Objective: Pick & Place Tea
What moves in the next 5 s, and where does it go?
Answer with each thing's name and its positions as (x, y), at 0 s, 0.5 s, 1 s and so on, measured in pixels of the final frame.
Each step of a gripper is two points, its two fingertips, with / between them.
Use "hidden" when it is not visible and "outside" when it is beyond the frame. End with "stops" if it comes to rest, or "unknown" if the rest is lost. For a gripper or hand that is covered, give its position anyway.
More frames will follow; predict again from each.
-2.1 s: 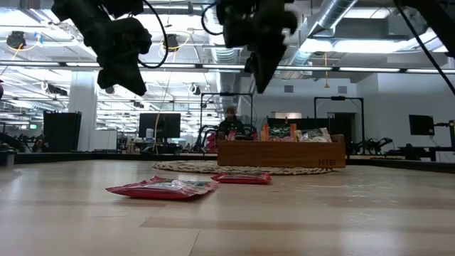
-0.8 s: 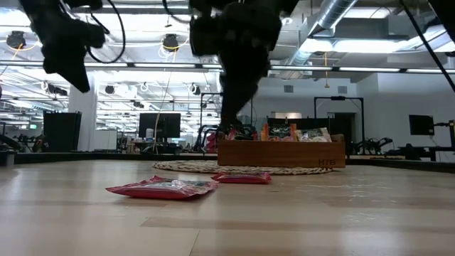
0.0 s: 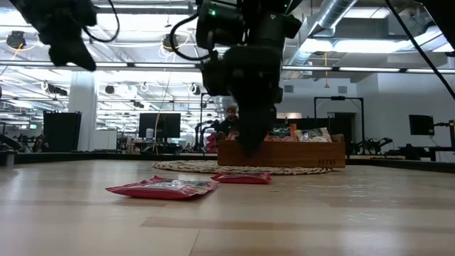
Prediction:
red tea packet: (242, 178) (242, 178) (235, 176) (229, 174) (226, 174) (230, 176) (233, 178) (233, 178) (240, 175) (257, 178) (268, 172)
robot's left gripper: (96, 70)/(96, 68) (89, 10)/(87, 5) (113, 35)/(112, 30) (113, 58)/(112, 54) stops
robot's right gripper: (241, 145)/(245, 153) (242, 150)/(244, 156) (242, 149)/(245, 156) (250, 182)/(253, 188) (242, 184)/(246, 187) (243, 159)/(248, 165) (243, 166)/(248, 171) (251, 189)/(256, 191) (256, 192)/(258, 192) (263, 192)/(263, 192) (270, 163)/(270, 163)

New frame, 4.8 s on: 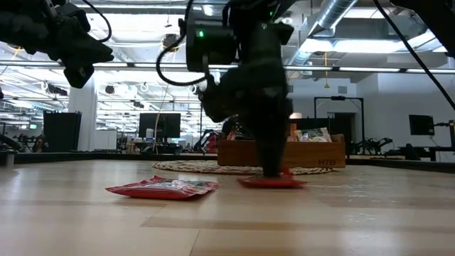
red tea packet: (272, 182) (261, 151) (240, 109) (240, 111) (240, 114) (246, 126) (242, 131) (240, 130) (240, 130) (241, 131) (237, 129)
robot's right gripper: (266, 176)/(266, 176) (260, 134)/(260, 134) (242, 92)/(242, 92) (246, 99)/(246, 99) (240, 99)/(240, 99) (245, 108)/(245, 108) (242, 117)/(242, 117) (235, 115)/(235, 115) (234, 116)/(234, 116) (237, 116)/(237, 116) (232, 112)/(232, 112)

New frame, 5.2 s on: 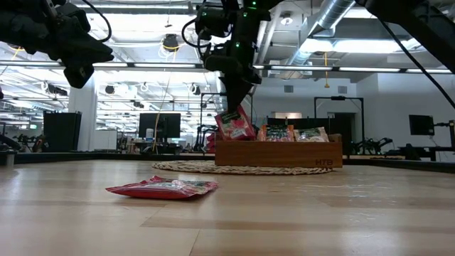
red tea packet: (235, 128) (238, 119) (237, 119) (238, 100) (241, 88) (241, 96) (240, 109) (240, 121) (240, 124) (239, 130) (238, 138)
robot's left gripper: (114, 56)/(112, 52) (114, 56)/(112, 52) (114, 56)/(112, 52) (113, 56)/(112, 52) (116, 49)/(114, 44) stops
robot's right gripper: (230, 112)/(230, 112) (235, 105)/(235, 105) (234, 104)/(234, 104) (235, 98)/(235, 98) (236, 77)/(236, 77) (244, 81)/(244, 81) (238, 95)/(238, 95) (241, 105)/(241, 105) (239, 108)/(239, 108) (240, 118)/(240, 118) (242, 124)/(242, 124)

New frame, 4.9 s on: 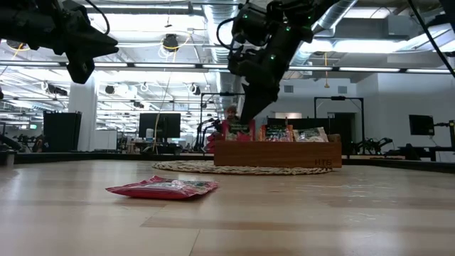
robot's right gripper: (240, 123)/(240, 123) (244, 123)/(247, 125) (225, 26)/(226, 37) (183, 6)/(184, 26) (175, 108)/(180, 120) (167, 104)/(173, 118) (158, 93)/(171, 124) (161, 111)/(176, 132) (180, 142)/(193, 156) (181, 170)/(194, 176) (193, 194)/(205, 190)

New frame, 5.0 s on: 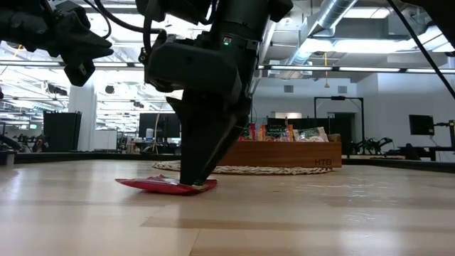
red tea packet: (168, 185) (201, 179) (231, 119) (229, 98) (229, 103) (233, 114) (237, 133) (236, 140) (235, 143) stops
robot's right gripper: (194, 194)/(205, 190) (227, 197)/(227, 197) (250, 129)/(250, 129) (234, 91)/(234, 91) (241, 104)/(241, 104) (239, 105)/(239, 105) (240, 113)/(240, 113) (239, 118)/(239, 118) (235, 125)/(235, 125) (237, 131)/(237, 131) (239, 135)/(239, 135)

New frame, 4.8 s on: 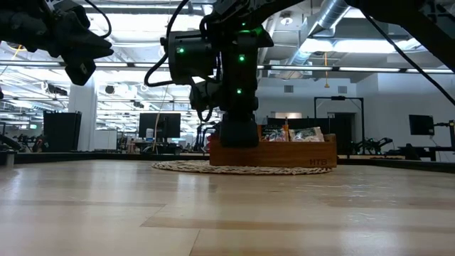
robot's left gripper: (113, 51)/(111, 46) (113, 51)/(111, 46) (113, 50)/(112, 45) (114, 49)/(112, 44) (114, 52)/(112, 47) (111, 38)/(109, 33) outside (126, 9)/(122, 3) (103, 12)/(100, 6) (114, 49)/(111, 46) (115, 56)/(112, 53)
robot's right gripper: (238, 135)/(238, 135) (240, 137)/(240, 133) (241, 126)/(240, 115) (243, 42)/(245, 39) (255, 30)/(255, 30) (290, 61)/(290, 61) (334, 39)/(334, 39) (358, 33)/(358, 33) (362, 14)/(362, 14) (363, 31)/(363, 31) (375, 43)/(375, 43)

